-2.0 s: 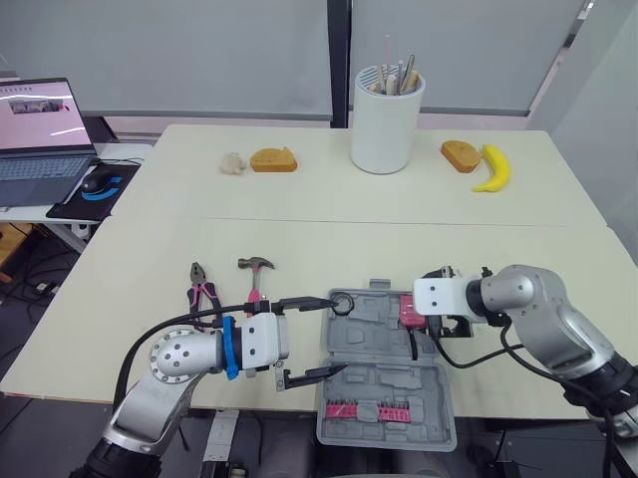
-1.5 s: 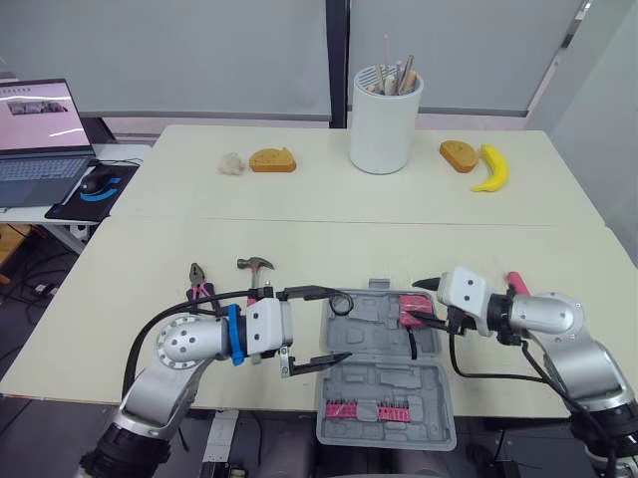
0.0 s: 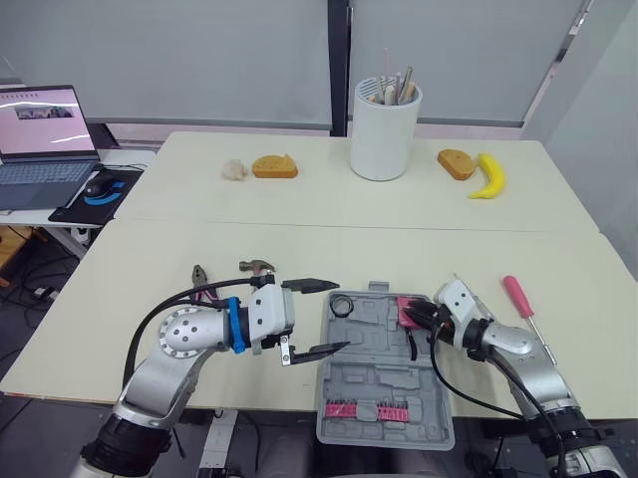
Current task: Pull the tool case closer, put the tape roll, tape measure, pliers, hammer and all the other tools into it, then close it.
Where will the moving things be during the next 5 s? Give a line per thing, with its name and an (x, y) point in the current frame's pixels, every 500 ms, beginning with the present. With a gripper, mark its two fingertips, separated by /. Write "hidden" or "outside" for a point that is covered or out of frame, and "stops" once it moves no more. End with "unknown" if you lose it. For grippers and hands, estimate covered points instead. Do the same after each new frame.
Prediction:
pink and black pliers: (202, 299) (202, 299) (202, 299) (202, 299) (202, 299) (202, 299) (202, 299) (202, 299) (203, 298) (203, 296) (173, 271)
left gripper: (340, 286)/(351, 343) (253, 286)/(272, 329) (166, 287)/(194, 315) (97, 295)/(132, 311) (100, 335)/(142, 345) (120, 342)/(161, 347) (151, 325)/(188, 327) (181, 308)/(215, 308) (195, 301)/(222, 299) (197, 300)/(215, 298) (175, 269)/(194, 278)
right gripper: (408, 304)/(404, 310) (474, 293)/(460, 306) (539, 282)/(517, 302) (565, 264)/(538, 293) (431, 218)/(416, 266) (378, 203)/(366, 257) (377, 209)/(363, 260) (377, 215)/(359, 263) (378, 215)/(358, 262) (379, 212)/(358, 259) (394, 229)/(376, 276)

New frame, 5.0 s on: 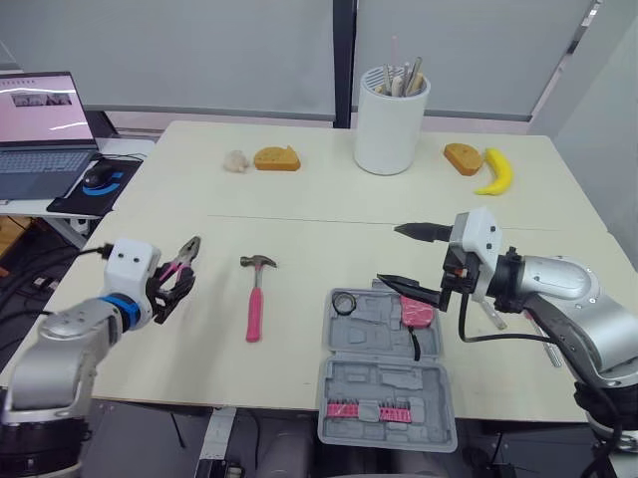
pink and black pliers: (173, 271) (300, 293) (323, 298) (347, 304) (347, 303) (347, 304) (347, 306) (347, 306) (358, 314) (374, 325) (375, 330)
left gripper: (175, 269)/(194, 278) (304, 279)/(308, 302) (328, 285)/(329, 311) (352, 291)/(351, 321) (352, 290)/(350, 319) (352, 291)/(350, 321) (352, 293)/(350, 323) (352, 293)/(350, 323) (333, 287)/(331, 330) (308, 294)/(304, 350) (300, 302)/(294, 361)
right gripper: (394, 229)/(376, 276) (382, 250)/(372, 300) (371, 262)/(363, 311) (360, 274)/(355, 322) (354, 290)/(355, 312) (356, 289)/(356, 312) (359, 284)/(358, 315) (357, 292)/(356, 314) (374, 303)/(373, 322) (394, 315)/(392, 334) (395, 322)/(393, 338)

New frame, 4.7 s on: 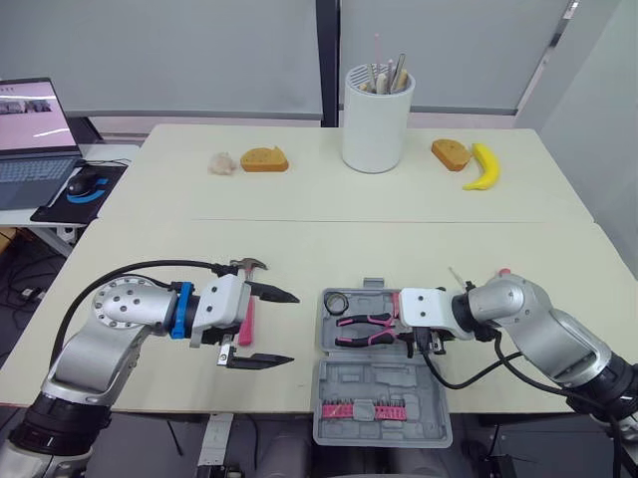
pink and black pliers: (380, 329) (371, 330) stops
left gripper: (300, 301)/(294, 360) (299, 303)/(295, 361) (299, 304)/(296, 362) (299, 303)/(297, 361) (297, 305)/(295, 362) (298, 307)/(293, 364) (300, 310)/(295, 367) (300, 313)/(296, 368) (239, 298)/(247, 344) (179, 283)/(197, 320) (213, 299)/(228, 326)
right gripper: (399, 321)/(397, 338) (392, 323)/(391, 339) (387, 325)/(386, 340) (386, 325)/(384, 340) (386, 320)/(382, 340) (371, 312)/(370, 332) (356, 321)/(356, 326) (356, 322)/(356, 327) (455, 307)/(445, 328) (553, 293)/(534, 328) (533, 308)/(517, 337)

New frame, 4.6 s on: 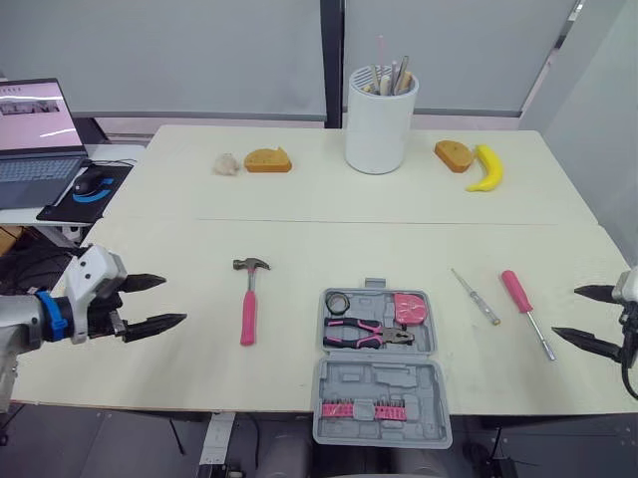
grey tool case: (381, 368) (381, 368) (382, 368) (381, 363) (378, 344) (375, 324) (373, 322) stops
pink tape measure: (410, 309) (411, 309) (413, 309) (413, 306) (408, 291) (404, 276) stops
pink and black pliers: (367, 335) (368, 334) (369, 333) (369, 329) (367, 313) (364, 297) (362, 294) stops
black tape roll: (337, 303) (339, 302) (340, 301) (342, 298) (340, 284) (338, 270) (337, 268) stops
left gripper: (166, 280)/(187, 316) (224, 304)/(238, 328) (283, 328)/(289, 341) (329, 344)/(330, 347) (328, 327)/(329, 330) (327, 310)/(328, 313) (326, 307)/(327, 310) (323, 306)/(324, 309) (312, 299)/(315, 304) (248, 271)/(259, 288) (143, 274)/(168, 299)
right gripper: (573, 290)/(551, 329) (523, 313)/(508, 339) (472, 336)/(465, 349) (431, 351)/(430, 354) (426, 332)/(425, 335) (421, 314)/(420, 317) (418, 312)/(417, 315) (415, 311)/(414, 314) (425, 305)/(423, 309) (488, 283)/(479, 294) (595, 276)/(567, 303)

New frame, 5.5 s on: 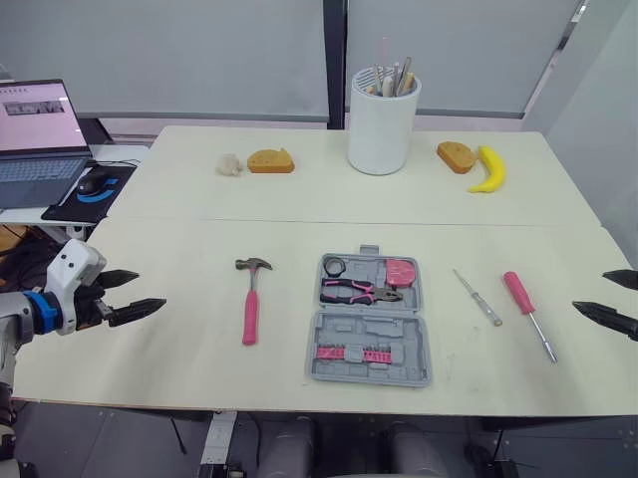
clear tester screwdriver: (478, 299) (478, 299) (478, 299) (478, 299) (478, 299) (471, 302) (458, 322) (455, 332) stops
left gripper: (140, 274)/(166, 301) (246, 248)/(264, 289) (329, 247)/(339, 299) (382, 261)/(386, 320) (378, 263)/(383, 321) (372, 265)/(377, 321) (370, 283)/(372, 339) (370, 283)/(373, 340) (375, 285)/(379, 342) (378, 288)/(384, 346) (378, 287)/(385, 343)
right gripper: (602, 275)/(572, 303) (565, 276)/(537, 306) (524, 284)/(494, 307) (487, 294)/(459, 306) (479, 296)/(468, 302) (473, 302)/(467, 306) (462, 325)/(455, 328) (467, 329)/(456, 334) (478, 316)/(468, 340) (466, 307)/(474, 350) (445, 317)/(470, 340)

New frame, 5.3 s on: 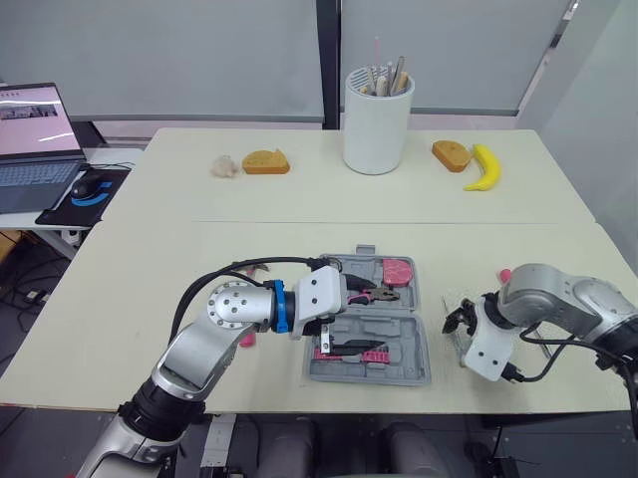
clear tester screwdriver: (456, 334) (456, 334) (460, 336) (482, 345) (476, 330) (465, 323) stops
right gripper: (443, 332)/(470, 339) (441, 332)/(462, 338) (454, 336)/(463, 341) (476, 342)/(480, 349) (475, 325)/(469, 329) (465, 319)/(459, 323) (468, 319)/(450, 327) (484, 312)/(453, 324) (476, 319)/(448, 333) (469, 321)/(453, 329) (463, 322)/(454, 326)

